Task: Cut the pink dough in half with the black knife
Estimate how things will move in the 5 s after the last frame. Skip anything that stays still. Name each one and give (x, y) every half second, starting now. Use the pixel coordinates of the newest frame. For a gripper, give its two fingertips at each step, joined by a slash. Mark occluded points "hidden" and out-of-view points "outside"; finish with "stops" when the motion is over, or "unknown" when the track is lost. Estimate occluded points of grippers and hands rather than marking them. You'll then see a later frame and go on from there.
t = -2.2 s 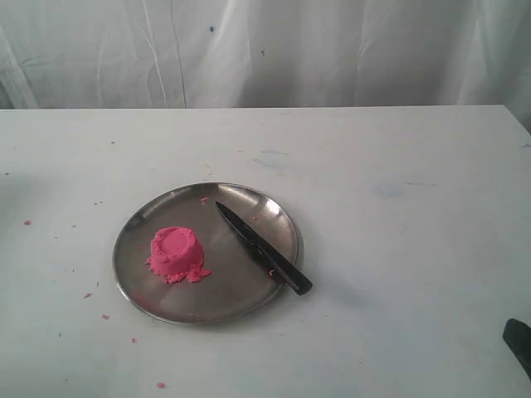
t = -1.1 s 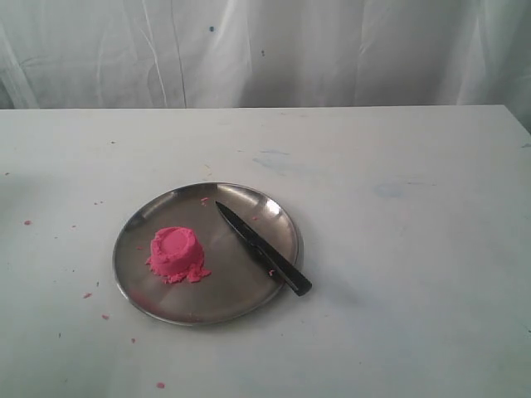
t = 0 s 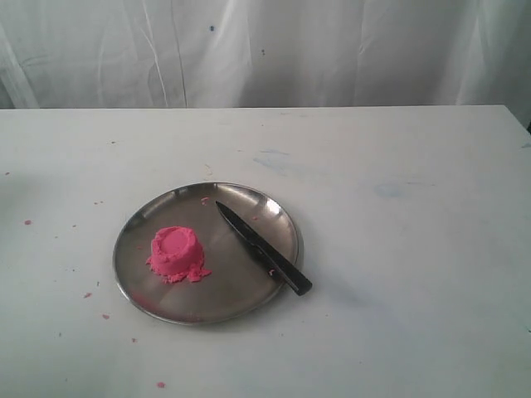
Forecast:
black knife: (264, 248) (264, 248) (264, 248) (264, 248) (264, 248) (264, 248) (264, 248) (257, 249) (256, 233) (268, 181) (263, 184)
right gripper: outside outside (305, 201)/(300, 187) (295, 212)/(290, 198) (278, 229)/(273, 218) (261, 245)/(256, 238) (264, 264)/(265, 249) (262, 270)/(268, 253) (266, 254)/(273, 237) (266, 201)/(284, 187) (269, 209)/(284, 194)

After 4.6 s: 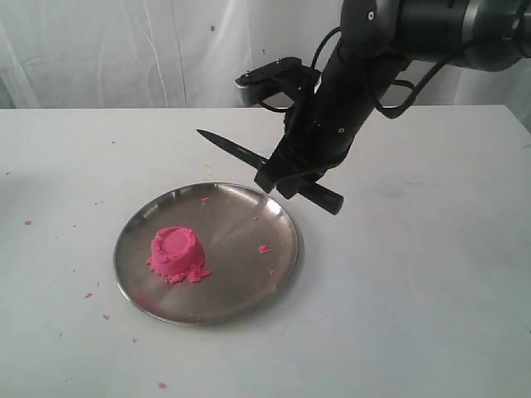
black knife: (270, 169) (261, 188) (247, 208) (234, 223) (225, 238) (206, 245) (207, 255) (207, 257) (205, 256) (204, 254) (203, 251)
left gripper: outside outside outside outside (54, 219)/(55, 229) (118, 192)/(119, 204) (127, 186)/(126, 197) (130, 187)/(130, 196) (138, 193)/(138, 201) (146, 202)/(146, 210) (150, 208)/(150, 216)
right gripper: (265, 189)/(287, 176) (270, 214)/(283, 198) (266, 236)/(275, 219) (259, 250)/(268, 233) (250, 264)/(257, 248) (229, 266)/(237, 250) (230, 277)/(237, 262) (230, 280)/(237, 264) (228, 279)/(236, 263) (227, 277)/(235, 261) (227, 275)/(234, 259)

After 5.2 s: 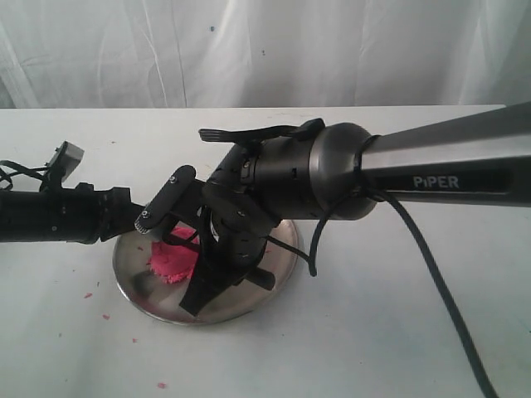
black knife: (203, 250) (205, 255) (206, 259) (208, 265) (208, 265) (208, 266) (210, 267) (213, 268) (212, 266) (206, 278) (206, 279)
pink dough: (177, 254) (177, 255) (177, 256) (178, 258) (177, 258) (177, 259) (177, 259) (179, 259) (178, 259) (168, 269) (166, 271)
left gripper: (151, 211)/(151, 219) (156, 213)/(156, 221) (161, 215)/(161, 224) (164, 218)/(164, 227) (165, 218)/(165, 226) (161, 211)/(161, 219) (155, 216)/(155, 224) (158, 220)/(158, 229) (160, 222)/(160, 231) (154, 211)/(154, 220) (154, 211)/(154, 219)
right gripper: (227, 274)/(234, 258) (228, 278)/(236, 262) (230, 282)/(238, 267) (232, 288)/(240, 272) (232, 288)/(240, 272) (232, 290)/(239, 275) (233, 291)/(240, 276) (236, 293)/(243, 277) (236, 290)/(243, 274) (229, 304)/(236, 288) (229, 304)/(237, 289)

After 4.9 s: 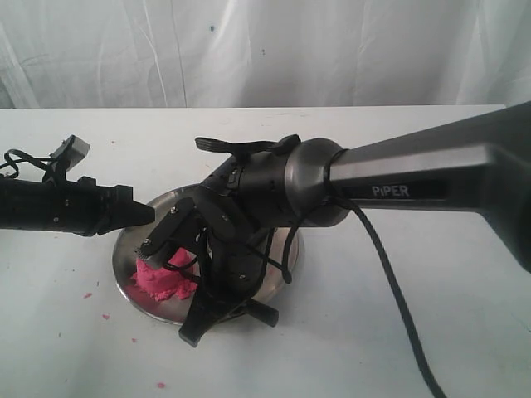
black knife: (205, 279) (210, 278) (215, 276) (226, 272) (238, 266) (244, 256) (250, 251) (233, 268) (227, 269) (216, 256) (204, 260)
pink dough: (165, 272) (168, 270) (171, 267) (178, 263) (187, 258) (193, 253) (197, 249) (197, 249) (194, 252) stops
left gripper: (154, 211)/(154, 219) (154, 213)/(154, 222) (154, 215)/(154, 224) (154, 216)/(154, 226) (154, 216)/(154, 226) (155, 216)/(155, 226) (156, 216)/(156, 226) (155, 212)/(155, 221) (154, 208)/(154, 217) (157, 205)/(157, 214) (134, 152)/(134, 161)
right gripper: (228, 305)/(236, 289) (233, 301)/(240, 286) (238, 298)/(245, 282) (249, 292)/(255, 277) (261, 285)/(267, 269) (266, 276)/(273, 260) (272, 271)/(279, 256) (256, 289)/(263, 273) (251, 289)/(258, 274) (231, 284)/(243, 270) (219, 281)/(232, 266)

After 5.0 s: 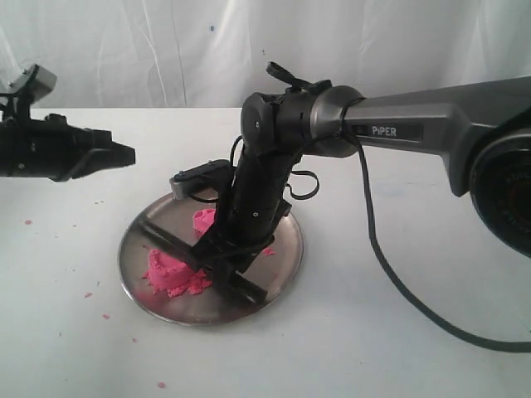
black knife: (204, 260) (215, 255) stops
left gripper: (134, 152)/(134, 161) (3, 106)/(3, 114) outside outside outside outside outside outside outside outside outside
right gripper: (219, 281)/(232, 266) (203, 245)/(217, 233) (294, 239)/(306, 224) (385, 233)/(396, 215) (463, 235)/(472, 216) (488, 272)/(497, 254) (513, 309)/(521, 292) (518, 316)/(526, 299) stops

